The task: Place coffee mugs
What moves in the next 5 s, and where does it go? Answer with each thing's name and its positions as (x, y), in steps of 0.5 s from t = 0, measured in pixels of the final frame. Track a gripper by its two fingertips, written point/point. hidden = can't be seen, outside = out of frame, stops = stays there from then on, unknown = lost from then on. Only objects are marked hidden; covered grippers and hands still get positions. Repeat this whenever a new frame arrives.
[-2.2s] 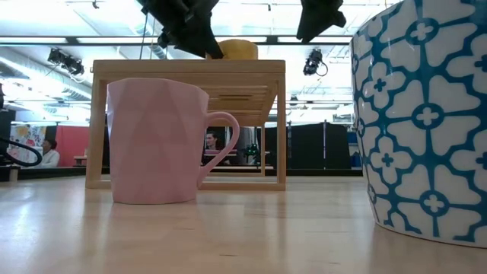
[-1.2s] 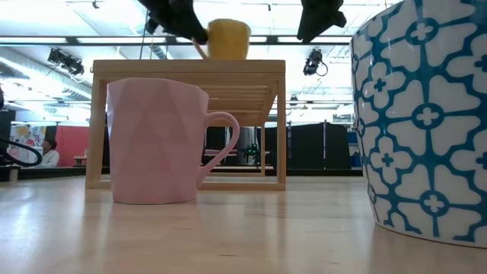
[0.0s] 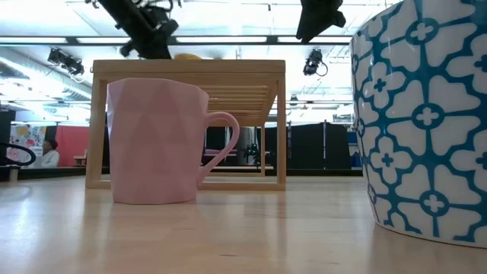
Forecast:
robot's left gripper: (172, 67)/(174, 66) (184, 80)/(186, 80) (183, 81)/(185, 81) (183, 81)/(185, 81) (181, 89)/(186, 89) (180, 88)/(186, 88) (176, 74)/(182, 73) (182, 66)/(186, 62) (186, 55)/(188, 49) stops
robot's right gripper: (298, 38)/(302, 42) (298, 38)/(302, 42) (298, 38)/(302, 42) (298, 38)/(302, 42) (298, 38)/(302, 42) (298, 38)/(302, 42) (298, 37)/(302, 41) (303, 23)/(305, 28) (345, 38)/(347, 42) (353, 34)/(355, 39) (359, 27)/(359, 33)

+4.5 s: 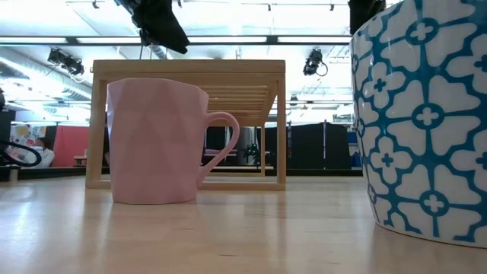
gray diamond-patterned mug: hidden hidden hidden hidden hidden hidden hidden (371, 125) (341, 59) (303, 23) (271, 14)
robot's left gripper: (186, 51)/(187, 45) (186, 51)/(187, 45) (186, 51)/(188, 45) (186, 51)/(188, 45) (186, 51)/(188, 45) (186, 51)/(188, 45) (186, 51)/(188, 45) (186, 51)/(188, 45) (187, 50)/(189, 44) (215, 7)/outside outside
robot's right gripper: (353, 34)/(355, 39) (359, 27)/(359, 33) (388, 80)/(382, 83) (389, 109)/(382, 111) (396, 128)/(389, 129) (393, 135)/(386, 136) (388, 135)/(388, 135) (370, 118)/(370, 118) (340, 48)/(339, 49) (294, 17)/(294, 17) (275, 8)/(275, 8)

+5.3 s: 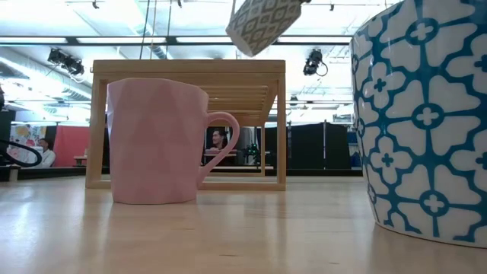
gray diamond-patterned mug: (263, 19) (259, 26) (259, 26) (259, 27) (255, 28) (250, 29) (240, 29) (229, 27) (228, 26) (227, 21) (226, 17)
robot's left gripper: outside outside (241, 1)/outside (241, 0)/outside (241, 1)/outside (241, 1)/outside (238, 9)/(239, 7) (237, 11)/(238, 9) (223, 23)/(224, 23) (216, 18)/(217, 18) outside
robot's right gripper: (267, 19)/(267, 20) (264, 24)/(263, 25) (264, 23)/(263, 24) (264, 23)/(264, 24) (264, 24)/(263, 26) (268, 26)/(267, 31) (289, 39)/(290, 44) (295, 59)/(299, 66) (279, 55)/(285, 63) (255, 34)/(261, 45) (246, 15)/(251, 27)

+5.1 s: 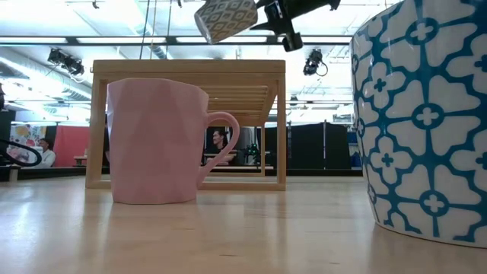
gray diamond-patterned mug: (226, 16) (225, 15) (226, 21) (236, 30) (242, 33) (248, 35) (253, 37) (252, 47) (250, 56) (248, 65) (248, 65)
robot's left gripper: outside outside outside (221, 11)/(224, 11) (221, 19)/(224, 19) (217, 18)/(220, 18) (212, 29)/(215, 30) (211, 31)/(214, 32) (211, 32)/(214, 33) (222, 32)/(228, 30) (233, 54)/(241, 54)
robot's right gripper: (245, 12)/(250, 24) (245, 12)/(248, 22) (247, 23)/(247, 26) (255, 38)/(255, 39) (260, 43)/(261, 44) (274, 51)/(274, 52) (267, 41)/(268, 41) (264, 65)/(264, 65) (264, 67)/(265, 67) stops

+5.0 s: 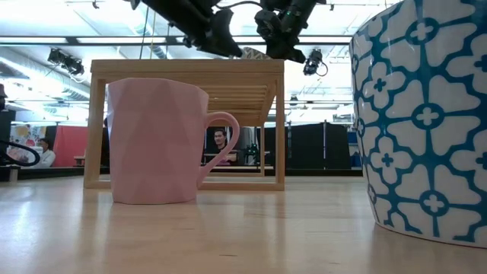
gray diamond-patterned mug: (248, 65) (248, 65) (247, 65) (247, 65) (247, 66) (245, 67) (244, 67) (240, 65) (237, 67) stops
robot's left gripper: (233, 54)/(241, 54) (235, 54)/(240, 54) (235, 54)/(238, 54) (234, 56)/(237, 56) (234, 57)/(236, 57) (230, 60)/(233, 60) (230, 59)/(234, 59) (225, 52)/(229, 51) (217, 66)/(220, 66) stops
robot's right gripper: (264, 68)/(265, 69) (264, 68)/(265, 69) (263, 67)/(264, 68) (261, 65)/(264, 69) (262, 64)/(267, 69) (267, 50)/(271, 56) (271, 57)/(276, 61) stops

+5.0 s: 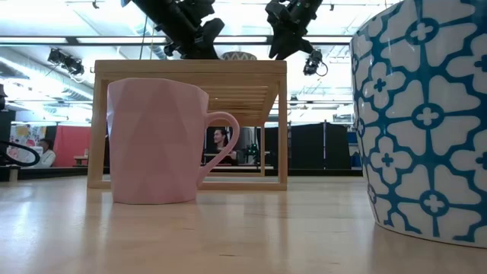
robot's left gripper: (216, 67)/(220, 66) (214, 66)/(223, 65) (215, 58)/(223, 57) (214, 31)/(219, 27) (205, 12)/(206, 5) (201, 16)/(202, 8) stops
robot's right gripper: (270, 56)/(275, 60) (270, 56)/(275, 60) (271, 56)/(276, 61) (284, 59)/(288, 64) (299, 35)/(302, 41) (326, 12)/(330, 17) (399, 53)/(406, 56) (431, 100)/(439, 100) (439, 122)/(446, 120) (437, 139)/(445, 138) (441, 147)/(446, 146)

